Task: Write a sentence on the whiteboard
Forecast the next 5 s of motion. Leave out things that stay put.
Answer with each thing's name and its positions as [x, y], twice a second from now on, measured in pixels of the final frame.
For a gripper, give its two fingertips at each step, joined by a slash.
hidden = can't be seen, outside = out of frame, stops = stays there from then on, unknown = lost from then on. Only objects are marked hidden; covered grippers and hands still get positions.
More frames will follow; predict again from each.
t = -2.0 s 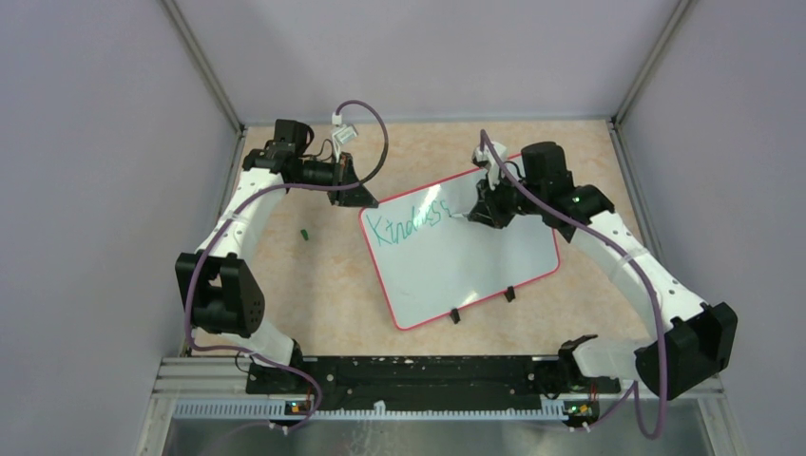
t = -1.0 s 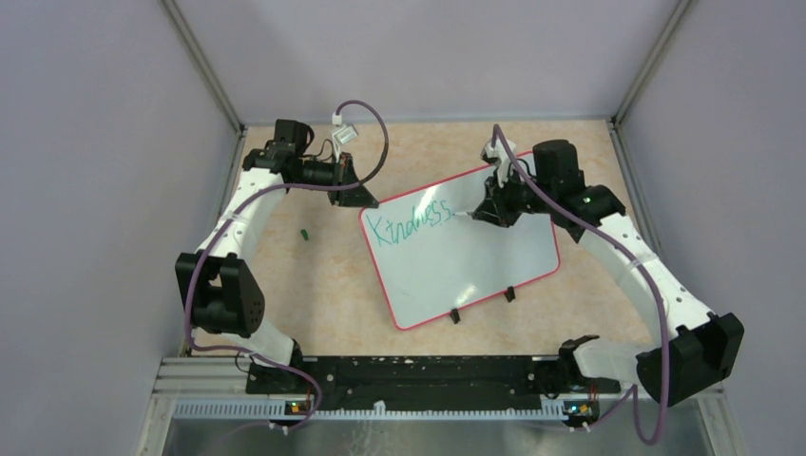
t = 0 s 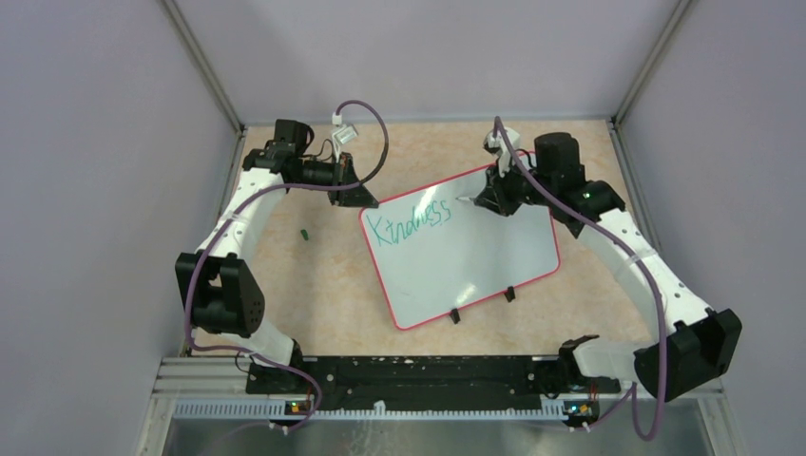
white marker with green tip: [475, 200] [487, 194] [486, 204] [485, 207] [485, 196] [485, 193] [486, 193] [489, 199] [490, 210] [491, 201] [493, 197]
robot's right gripper: [477, 199]/[478, 198] [488, 192]/[489, 191] [485, 197]/[486, 196] [487, 210]/[487, 209] [487, 190]/[488, 189] [484, 189]/[485, 188] [488, 190]/[488, 189] [489, 196]/[490, 195] [491, 207]/[491, 207] [489, 196]/[490, 195] [494, 192]/[494, 191]

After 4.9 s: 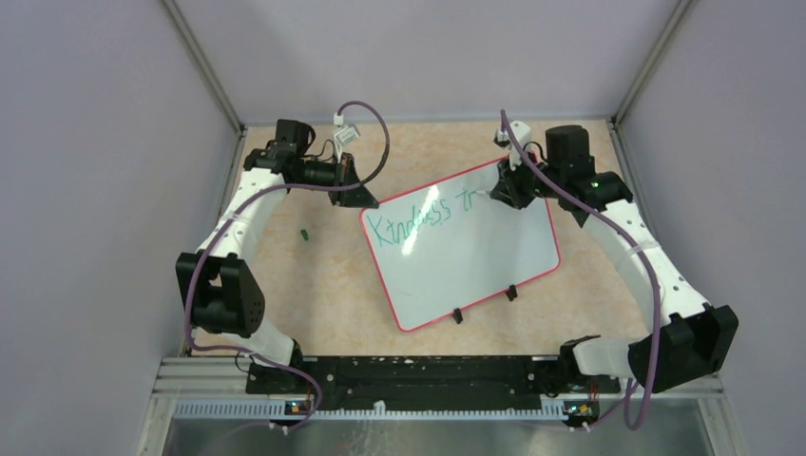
white marker with green tip: [492, 195] [496, 210] [515, 193] [514, 192] [516, 194] stops
robot's left gripper: [379, 204]/[379, 204] [379, 204]/[380, 204] [382, 205]/[383, 205] [382, 191]/[382, 191] [388, 190]/[391, 197] [410, 204]/[411, 205] stops
robot's right gripper: [493, 192]/[494, 191] [498, 208]/[499, 207] [510, 191]/[510, 190] stops

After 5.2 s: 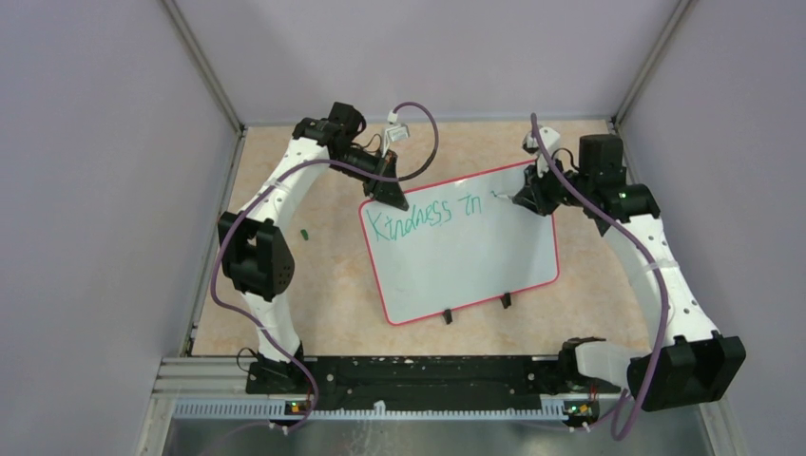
white marker with green tip: [514, 199] [515, 196] [516, 192] [510, 216] [516, 196] [524, 193] [523, 195] [522, 198] [524, 201] [524, 195] [523, 191]
robot's right gripper: [514, 198]/[515, 197] [517, 190]/[517, 189] [517, 190]/[518, 189] [511, 215]/[512, 214] [516, 193]/[517, 193] [524, 191]/[525, 190] [524, 191]/[525, 190] [521, 198]/[522, 197] [526, 199]/[527, 198] [525, 191]/[526, 190] [523, 190]/[523, 189]

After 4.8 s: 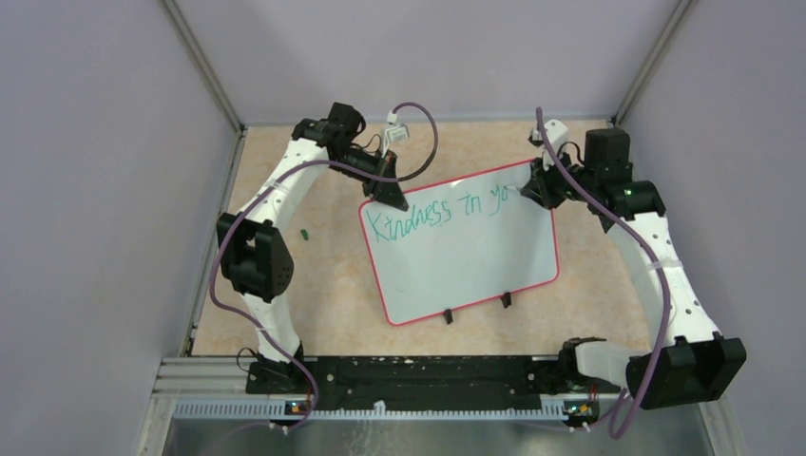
white marker with green tip: [523, 191] [524, 191] [526, 191] [529, 192] [531, 196] [532, 194] [532, 188] [534, 191] [535, 196] [536, 191] [537, 183]
robot's right gripper: [523, 189]/[523, 188] [527, 190]/[528, 189] [527, 189]/[528, 188] [530, 189]/[531, 188] [531, 196]/[532, 196] [533, 194]/[534, 193] [534, 184]/[535, 183] [535, 188]/[536, 187] [536, 196]/[537, 195] [540, 186]/[541, 185] [538, 181]/[539, 180]

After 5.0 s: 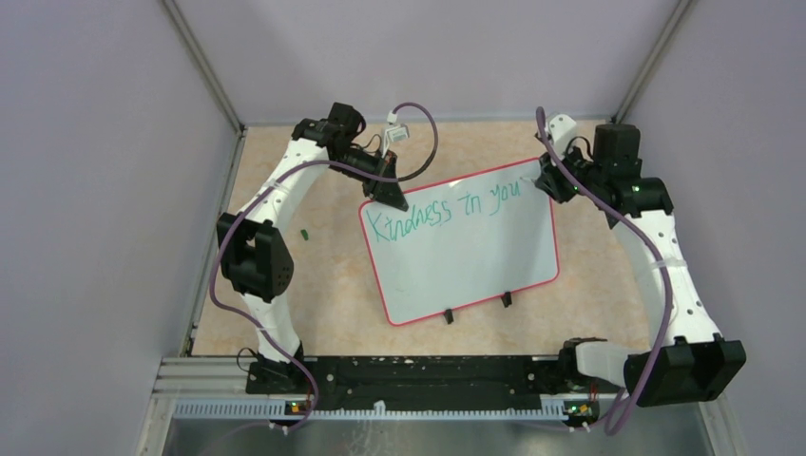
white marker with green tip: [536, 183] [538, 192] [538, 196] [542, 189] [524, 202] [480, 239] [445, 256] [437, 262] [431, 268] [431, 275] [431, 281]
robot's right gripper: [538, 181]/[539, 180] [540, 194]/[541, 193] [539, 195]/[540, 195] [547, 182]/[548, 181] [530, 192]/[531, 191] [475, 240]/[476, 239] [446, 254]/[446, 253] [436, 262]/[436, 261] [427, 266]/[428, 265] [423, 255]/[423, 254] [427, 271]/[427, 270]

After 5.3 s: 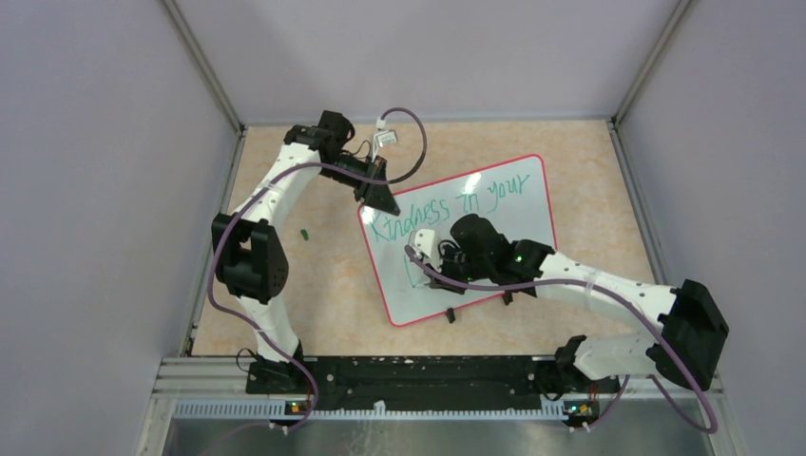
white marker with green tip: [431, 285] [429, 274] [431, 269] [435, 270] [437, 271] [440, 268] [440, 265] [442, 267] [447, 274] [452, 266] [450, 263]
robot's right gripper: [431, 282]/[431, 281] [429, 275]/[429, 274] [430, 264]/[430, 263] [438, 282]/[439, 281] [439, 272]/[439, 271] [443, 265]/[443, 264] [443, 260]/[444, 259] [438, 264]/[438, 263] [448, 272]/[449, 271] [452, 263]/[452, 262] [450, 260]/[450, 259]

